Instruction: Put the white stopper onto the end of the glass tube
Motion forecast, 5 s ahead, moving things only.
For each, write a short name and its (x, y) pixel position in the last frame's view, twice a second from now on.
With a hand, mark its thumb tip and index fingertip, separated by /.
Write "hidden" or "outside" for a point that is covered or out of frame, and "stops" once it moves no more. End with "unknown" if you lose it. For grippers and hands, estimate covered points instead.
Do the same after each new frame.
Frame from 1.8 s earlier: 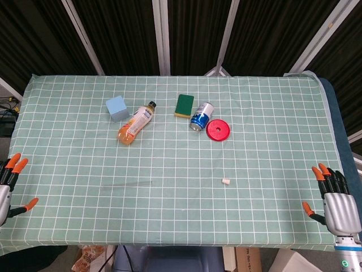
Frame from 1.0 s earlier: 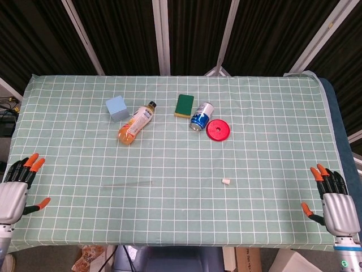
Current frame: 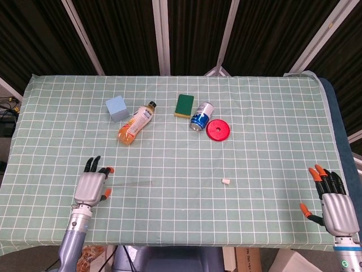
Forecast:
clear glass tube: (126, 185) (126, 185) (126, 185) (127, 184) (129, 180) (132, 169) (135, 152) (136, 143) (136, 141) (135, 140) (133, 138)
left robot hand: (109, 189)/(113, 171) (115, 189)/(118, 175) (121, 189)/(123, 178) (124, 189)/(125, 180) (126, 186)/(128, 179) (129, 174)/(132, 166) (129, 156)/(133, 149) (131, 147)/(135, 140) (131, 144)/(136, 138) (130, 143)/(135, 136) (129, 141)/(133, 135)
right robot hand: (301, 204)/(309, 168) (301, 204)/(309, 168) (300, 204)/(309, 168) (300, 204)/(309, 168) (300, 204)/(309, 168) (297, 203)/(305, 168) (280, 196)/(283, 169) (252, 190)/(252, 176) (236, 188)/(237, 177) (229, 186)/(230, 176) (227, 186)/(228, 177)

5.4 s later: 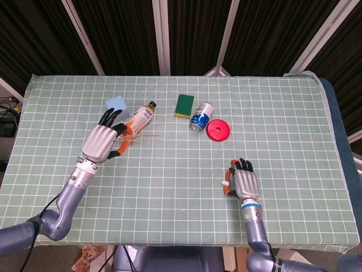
clear glass tube: (132, 138) (131, 138) (132, 139) (145, 143) (159, 147) (167, 149) (175, 150) (178, 150) (179, 150) (181, 150) (183, 150)
white stopper: (225, 183) (225, 181) (226, 178) (244, 149) (234, 135) (219, 141) (214, 142) (213, 144) stops
left robot hand: (128, 141)/(131, 135) (128, 141)/(131, 135) (128, 142)/(132, 135) (143, 147)/(145, 140) (156, 152)/(159, 144) (163, 153)/(166, 146) (170, 154)/(173, 147) (173, 154)/(176, 148) (174, 154)/(177, 148) (175, 155)/(178, 148) (177, 156)/(180, 149)
right robot hand: (225, 187)/(226, 178) (226, 185)/(227, 178) (226, 182)/(228, 175) (244, 152)/(247, 146) (235, 139)/(234, 130) (221, 144)/(219, 135) (215, 145)/(213, 138) (214, 147)/(212, 139) stops

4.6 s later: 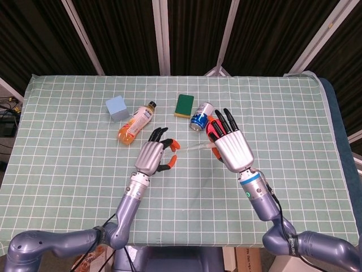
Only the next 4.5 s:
clear glass tube: (182, 150) (183, 151) (185, 151) (185, 151) (182, 152) (174, 158) (170, 166) (166, 171) (163, 182) (163, 182)
white stopper: (211, 145) (211, 146) (212, 147) (212, 147) (211, 151) (201, 162) (196, 173) (193, 176) (189, 186) (189, 186)
left robot hand: (176, 155)/(179, 148) (177, 156)/(181, 149) (180, 156)/(183, 149) (180, 155)/(183, 149) (177, 154)/(181, 148) (168, 160)/(173, 153) (166, 168)/(170, 161) (163, 173)/(167, 167) (158, 185)/(163, 159) (142, 172)/(145, 140)
right robot hand: (213, 148)/(210, 140) (213, 149)/(210, 141) (213, 149)/(210, 142) (213, 150)/(210, 142) (216, 152)/(206, 128) (224, 148)/(214, 121) (229, 146)/(220, 118) (232, 146)/(224, 117) (237, 144)/(230, 114) (268, 158)/(271, 122)

